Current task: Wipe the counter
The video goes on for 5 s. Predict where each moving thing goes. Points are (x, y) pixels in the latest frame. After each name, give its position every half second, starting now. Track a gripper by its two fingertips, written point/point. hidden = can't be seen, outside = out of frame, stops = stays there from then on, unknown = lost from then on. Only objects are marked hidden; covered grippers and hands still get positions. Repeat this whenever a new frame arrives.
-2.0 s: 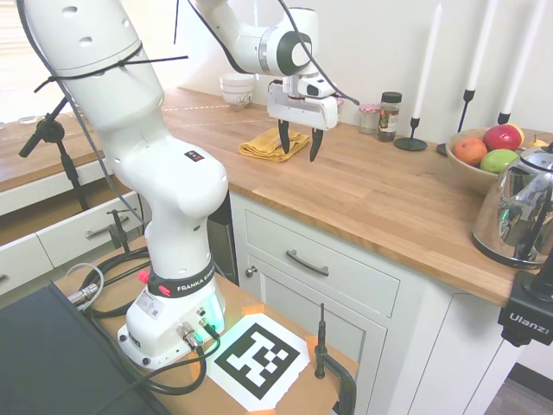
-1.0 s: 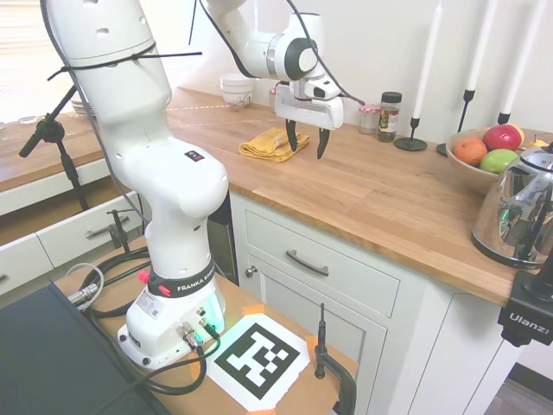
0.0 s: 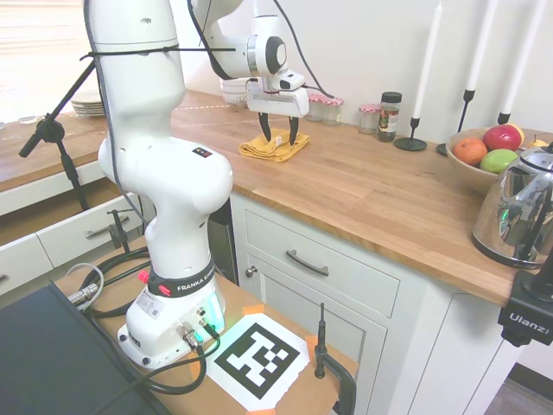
gripper: (292, 140)/(271, 136) (291, 133)/(270, 130) (293, 131)/(273, 128) (292, 134)/(273, 132) (290, 135)/(277, 133) (289, 135)/(282, 134) (286, 133)/(286, 133) (286, 133)/(286, 133) (283, 133)/(283, 133) (287, 133)/(279, 132) (292, 134)/(274, 132)

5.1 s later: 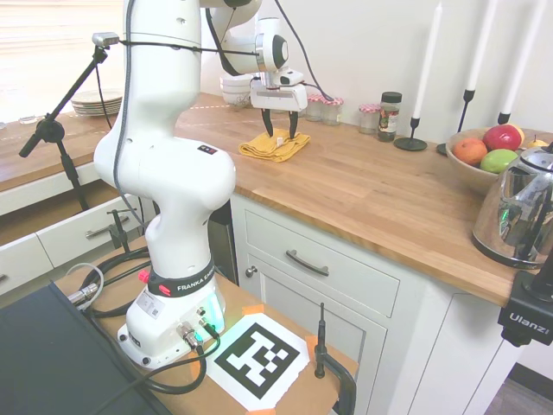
yellow folded cloth: (275, 144) (275, 144) (275, 144) (275, 145) (276, 145) (277, 146) (283, 147) (295, 150) (327, 159) (355, 168) (361, 170)
gripper: (291, 134)/(274, 132) (290, 135)/(272, 132) (291, 142)/(273, 138) (291, 142)/(273, 138) (287, 141)/(275, 138) (282, 140)/(279, 139) (281, 140)/(281, 139) (297, 142)/(297, 142) (327, 151)/(327, 151) (362, 163)/(362, 163) (379, 169)/(379, 169)

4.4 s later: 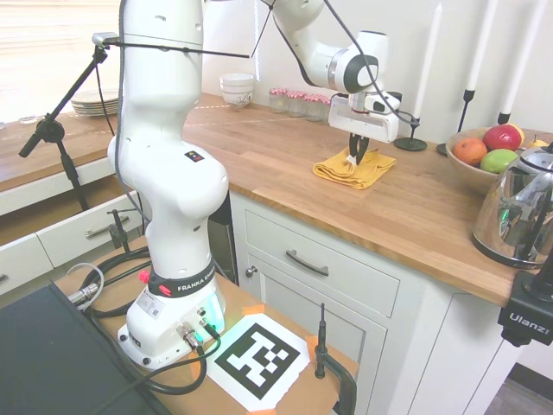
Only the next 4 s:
yellow folded cloth: (354, 168) (360, 169) (365, 171) (355, 168) (321, 159) (287, 150) (276, 147) (272, 145) (268, 144)
gripper: (355, 160)/(355, 160) (378, 169)/(378, 169) (380, 168)/(380, 168) (358, 161)/(358, 161) (317, 150)/(317, 150) (285, 143)/(285, 143) (271, 139)/(271, 139) stops

